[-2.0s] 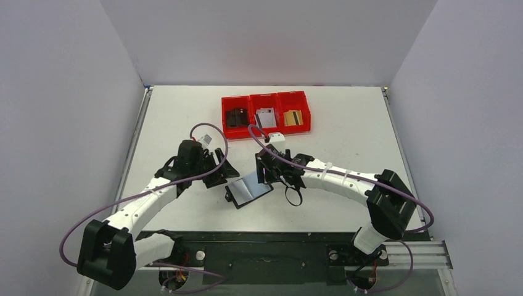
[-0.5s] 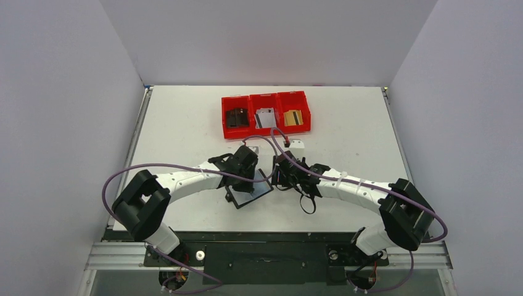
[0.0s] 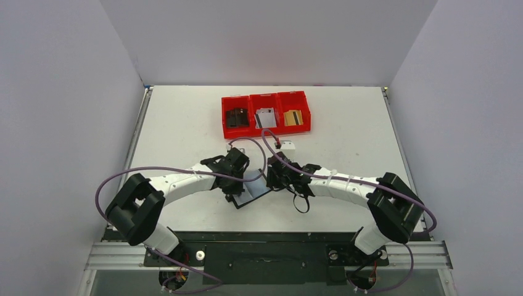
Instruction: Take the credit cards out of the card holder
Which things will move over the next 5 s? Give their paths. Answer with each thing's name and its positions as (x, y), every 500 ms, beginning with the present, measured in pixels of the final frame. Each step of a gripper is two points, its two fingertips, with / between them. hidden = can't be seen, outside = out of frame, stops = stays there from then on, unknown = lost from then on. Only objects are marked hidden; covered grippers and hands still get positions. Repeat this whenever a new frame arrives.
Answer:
black card holder with clear sleeves: (249, 189) (249, 189) (249, 189) (249, 189) (248, 187) (248, 187) (238, 192) stops
robot's left gripper: (241, 193)/(241, 193) (231, 196)/(231, 196) (232, 196)/(232, 196) (232, 196)/(232, 196) (232, 196)/(232, 196) (231, 196)/(231, 196) (229, 187)/(230, 186) (231, 176)/(233, 176) (230, 186)/(230, 186) (226, 193)/(226, 193) (227, 193)/(227, 193)
robot's right gripper: (268, 180)/(275, 180) (262, 184)/(266, 184) (262, 185)/(264, 185) (258, 187)/(259, 187) (253, 186)/(254, 186) (252, 187)/(253, 187) (242, 190)/(244, 190) (238, 191)/(240, 191) (234, 195)/(236, 194) (240, 192)/(246, 192) (238, 190)/(247, 190)

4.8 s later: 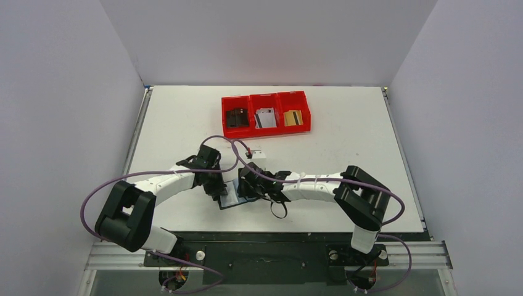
robot's left gripper: (227, 193)/(227, 193) (227, 193)/(227, 193) (228, 192)/(228, 192) (231, 188)/(232, 187) (235, 188)/(235, 187) (234, 187)/(235, 187) (235, 184)/(236, 184) (237, 188)/(237, 188) (238, 189)/(238, 189) (238, 189)/(238, 189) (232, 193)/(232, 192)
robot's right gripper: (239, 190)/(248, 190) (231, 191)/(240, 191) (228, 190)/(237, 191) (231, 185)/(238, 188) (231, 183)/(239, 188) (229, 183)/(238, 189) (229, 181)/(237, 189) (229, 181)/(238, 188) (240, 176)/(250, 182) (240, 177)/(250, 183) (234, 180)/(244, 185)

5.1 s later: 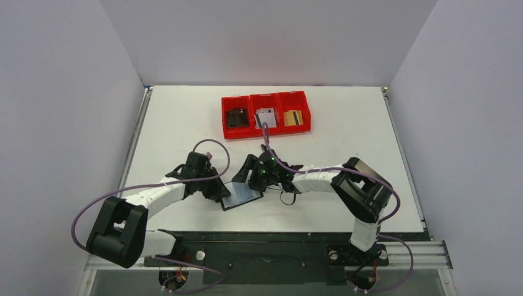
robot's left gripper: (229, 194)/(230, 194) (222, 197)/(222, 197) (220, 197)/(221, 196) (215, 196)/(215, 196) (221, 188)/(222, 187) (235, 189)/(236, 189) (239, 191)/(240, 191) stops
robot's right gripper: (234, 180)/(244, 186) (229, 183)/(239, 188) (222, 184)/(232, 189) (221, 187)/(232, 192) (224, 181)/(234, 186) (245, 178)/(254, 182) (252, 184)/(257, 185) (250, 186)/(255, 186) (254, 189)/(254, 189) stops

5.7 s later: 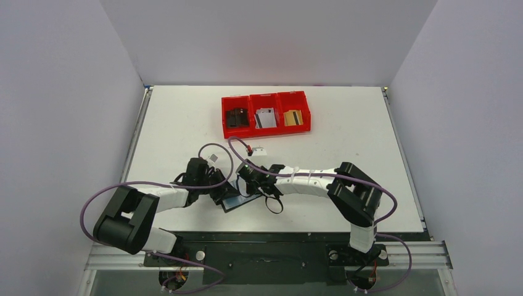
black card holder with clear sleeves: (241, 194) (241, 194) (241, 195) (243, 194) (245, 194) (248, 192) stops
robot's left gripper: (239, 193)/(239, 193) (238, 194)/(238, 194) (238, 195)/(238, 195) (237, 196)/(237, 196) (240, 197)/(240, 197) (252, 193)/(252, 193) (252, 194)/(252, 194) (252, 194)/(252, 194) (252, 194)/(252, 194) (253, 196)/(253, 196) (248, 195)/(248, 195)
robot's right gripper: (251, 189)/(251, 189) (250, 187)/(250, 187) (250, 186)/(250, 186) (252, 184)/(252, 184) (255, 183)/(255, 183) (270, 190)/(270, 190) (269, 182)/(277, 183) (261, 184)/(267, 184) stops

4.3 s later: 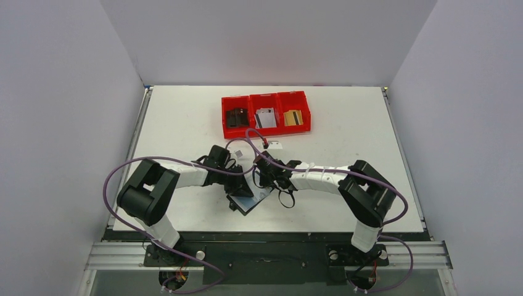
silver credit card: (258, 188) (258, 188) (256, 189) (254, 189) (253, 190) (252, 190) (251, 190) (250, 191) (247, 192) (244, 193) (239, 194)
robot's left gripper: (252, 196)/(253, 195) (251, 196)/(251, 196) (244, 194)/(244, 194) (241, 192)/(241, 192) (245, 193)/(246, 192) (245, 194)/(247, 193) (247, 194)/(249, 193) (248, 193)/(248, 193) (245, 195)/(245, 195) (240, 196)/(240, 196) (234, 197)/(234, 197)

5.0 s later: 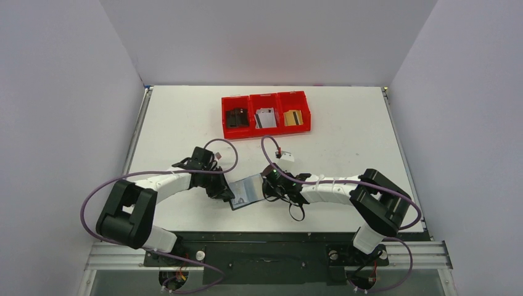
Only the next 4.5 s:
silver credit card: (239, 195) (237, 184) (235, 173) (241, 165) (248, 156) (256, 146) (262, 137) (268, 127) (266, 117) (262, 112)
robot's left gripper: (233, 197)/(233, 197) (230, 190)/(230, 190) (231, 177)/(231, 177) (246, 158)/(246, 158) (250, 153)/(250, 153) (251, 154)/(251, 154) (246, 161)/(249, 158) (232, 169)/(240, 165) stops
robot's right gripper: (265, 188)/(265, 188) (266, 188)/(266, 188) (266, 177)/(277, 180) (258, 166)/(267, 170) (257, 158)/(262, 162) (259, 158)/(259, 158) (261, 160)/(261, 160) (271, 133)/(271, 133) (268, 117)/(268, 117) (262, 117)/(262, 117)

